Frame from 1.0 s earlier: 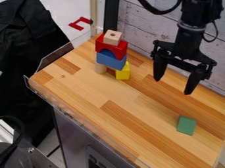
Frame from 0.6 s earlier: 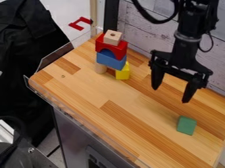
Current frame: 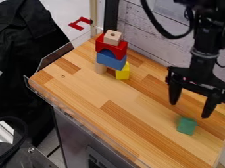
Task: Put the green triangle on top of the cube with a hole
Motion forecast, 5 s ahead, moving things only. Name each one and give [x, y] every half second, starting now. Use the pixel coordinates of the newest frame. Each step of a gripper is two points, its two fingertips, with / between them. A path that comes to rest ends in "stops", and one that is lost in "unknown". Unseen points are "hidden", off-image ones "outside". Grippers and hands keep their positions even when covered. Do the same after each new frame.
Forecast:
green triangular block: [187, 125] [187, 125] [187, 125] [186, 123] [184, 113] [159, 59] [145, 35] [133, 32] [122, 28] [116, 28] [113, 29]
black robot gripper: [173, 104]/[204, 118] [174, 114]/[204, 126] [172, 121]/[201, 133] [173, 120]/[197, 126] [174, 110]/[196, 115] [149, 57]/[171, 61] [135, 34]/[156, 38] [123, 31]/[144, 34] [111, 28]/[132, 30] [106, 27]/[126, 29] [104, 28]/[123, 30]

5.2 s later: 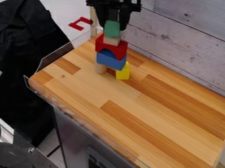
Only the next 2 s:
green triangular block: [112, 29] [113, 33] stops
black robot gripper: [104, 28]/[122, 31] [104, 32]/[124, 34] [102, 32]/[127, 34] [113, 20]/[142, 26] [130, 24]/[163, 33]

